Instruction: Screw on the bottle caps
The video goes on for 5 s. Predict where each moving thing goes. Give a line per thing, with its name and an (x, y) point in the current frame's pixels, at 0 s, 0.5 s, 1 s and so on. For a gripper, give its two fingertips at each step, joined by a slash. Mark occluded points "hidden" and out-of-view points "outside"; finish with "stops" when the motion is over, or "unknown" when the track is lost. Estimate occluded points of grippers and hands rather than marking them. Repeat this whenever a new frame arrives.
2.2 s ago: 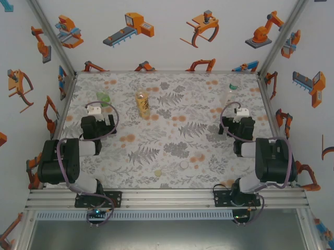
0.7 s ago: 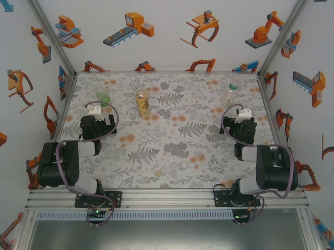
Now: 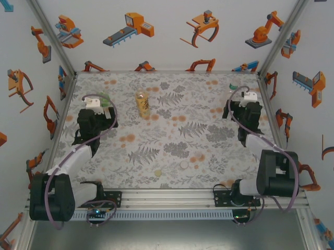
clear bottle with green label: (230, 95) (230, 95) (230, 95) (230, 95) (229, 94) (219, 96) (203, 103) (189, 110) (185, 109) stops
robot's left gripper: (96, 110)/(114, 109) (95, 111)/(114, 109) (95, 113)/(113, 111) (96, 115)/(114, 113) (94, 110)/(112, 105) (121, 94)/(138, 99) (151, 96)/(161, 110) (172, 106)/(176, 124) (181, 109)/(182, 122) stops
robot's right gripper: (228, 101)/(245, 103) (224, 91)/(241, 92) (223, 88)/(236, 89) (225, 87)/(233, 87) (225, 84)/(234, 84) (209, 91)/(218, 89) (193, 103)/(198, 97) (183, 110)/(185, 101) (179, 110)/(181, 101) (179, 110)/(181, 97) (180, 103)/(182, 93)

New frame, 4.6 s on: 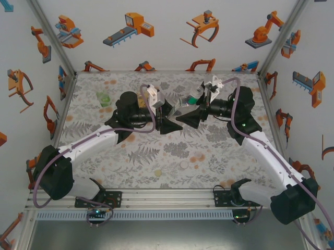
clear bottle with green label: (184, 106) (183, 107) (183, 107) (183, 107) (179, 105) (160, 98) (142, 98) (137, 102) (136, 104) stops
robot's left gripper: (182, 110)/(182, 122) (182, 111)/(182, 123) (186, 105)/(186, 121) (189, 107)/(189, 119) (188, 106)/(188, 117) (161, 97)/(165, 107) (140, 97)/(145, 105) (136, 106)/(142, 114) stops
robot's right gripper: (179, 109)/(182, 95) (180, 104)/(182, 93) (180, 104)/(182, 94) (180, 104)/(182, 94) (180, 106)/(183, 93) (182, 111)/(187, 98) (166, 127)/(173, 118) (181, 140)/(190, 138) (180, 154)/(190, 154) (177, 154)/(187, 154) (178, 156)/(188, 156)

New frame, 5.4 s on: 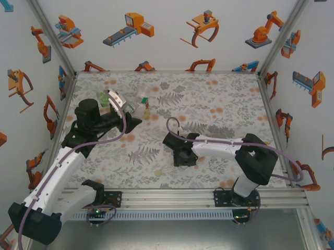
clear bottle with green label: (137, 106) (138, 106) (138, 107) (138, 107) (138, 107) (140, 108) (145, 112) (152, 120) (157, 129) (158, 132) (159, 134)
white bottle cap: (184, 165) (183, 165) (183, 165) (183, 165) (183, 165) (183, 165) hidden hidden (186, 133) (181, 131) (178, 131)
robot's left gripper: (136, 106)/(142, 114) (136, 106)/(143, 114) (137, 107)/(143, 115) (137, 107)/(143, 115) (137, 107)/(143, 115) (138, 107)/(144, 116) (142, 113)/(148, 122) (150, 120)/(153, 130) (153, 127)/(154, 138) (154, 132)/(155, 144) (155, 133)/(155, 145)
robot's right gripper: (178, 157)/(187, 157) (178, 157)/(187, 157) (178, 157)/(187, 157) (178, 157)/(187, 157) (178, 157)/(186, 157) (178, 157)/(186, 156) (185, 141)/(193, 141) (184, 128)/(190, 125) (182, 132)/(184, 123) (177, 131)/(178, 121) (173, 134)/(173, 124)

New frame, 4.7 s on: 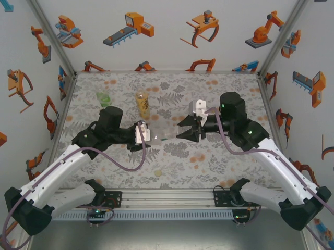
clear bottle with green label: (159, 133) (159, 134) (159, 135) (159, 136) (159, 139) (161, 143) (159, 136) (159, 134) (161, 129) (163, 125) (165, 126)
white bottle cap: (180, 130) (178, 132) (177, 133) (176, 134) (177, 136) (178, 139) (176, 134) (175, 131) hidden hidden (181, 121)
robot's left gripper: (154, 132)/(155, 144) (155, 133)/(155, 145) (155, 134)/(155, 146) (154, 135)/(154, 146) (156, 137)/(155, 149) (157, 141)/(156, 152) (155, 135)/(155, 147) (154, 132)/(155, 143) (155, 128)/(156, 139) (159, 122)/(161, 133) (162, 123)/(164, 135)
robot's right gripper: (175, 132)/(175, 122) (173, 134)/(172, 124) (172, 135)/(171, 125) (170, 136)/(170, 126) (172, 139)/(171, 128) (173, 142)/(172, 131) (171, 135)/(171, 125) (169, 124)/(173, 119) (173, 115)/(178, 118) (170, 113)/(178, 118) (178, 115)/(187, 108)

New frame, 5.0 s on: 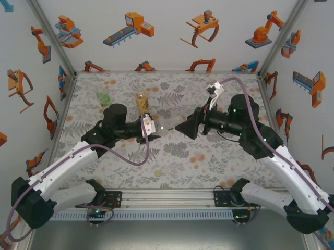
clear bottle with green label: (165, 126) (166, 130) (166, 134) (166, 136) (166, 135) (168, 133) (172, 128) (173, 130) (168, 133) (165, 138) (164, 141)
white bottle cap: (181, 121) (182, 126) (183, 130) (183, 133) (183, 132) (182, 131) hidden hidden hidden (180, 135) (180, 138)
robot's left gripper: (162, 123)/(164, 135) (164, 131)/(164, 143) (164, 136)/(163, 147) (165, 135)/(164, 147) (165, 136)/(164, 147) (164, 130)/(165, 141) (169, 125)/(170, 136) (170, 126)/(171, 136) (166, 128)/(167, 139) (162, 137)/(162, 149) (162, 140)/(162, 152)
robot's right gripper: (178, 116)/(188, 108) (180, 140)/(180, 122) (178, 140)/(177, 124) (178, 139)/(177, 126) (177, 138)/(177, 127) (176, 125)/(180, 118) (188, 115)/(193, 119) (188, 116)/(195, 121) (180, 119)/(188, 114) (178, 142)/(177, 124) (177, 145)/(175, 129)

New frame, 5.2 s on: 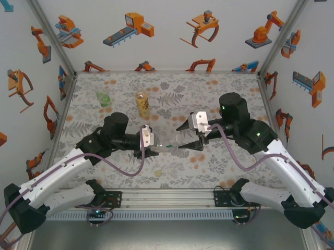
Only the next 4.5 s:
clear bottle with green label: (164, 142) (164, 142) (166, 139) (173, 132) (174, 131) (173, 129) (169, 135) (166, 139) stops
robot's left gripper: (162, 140)/(162, 152) (162, 140)/(162, 152) (162, 138)/(163, 150) (170, 129)/(171, 140) (170, 129)/(172, 139) (171, 127)/(172, 138) (165, 136)/(166, 148) (164, 139)/(165, 150) stops
robot's right gripper: (177, 145)/(174, 130) (176, 143)/(174, 131) (175, 138)/(175, 128) (183, 117)/(189, 116) (189, 117)/(194, 121) (184, 116)/(194, 115) (177, 134)/(180, 118) (176, 145)/(174, 128) (175, 142)/(174, 130) (174, 137)/(174, 127)

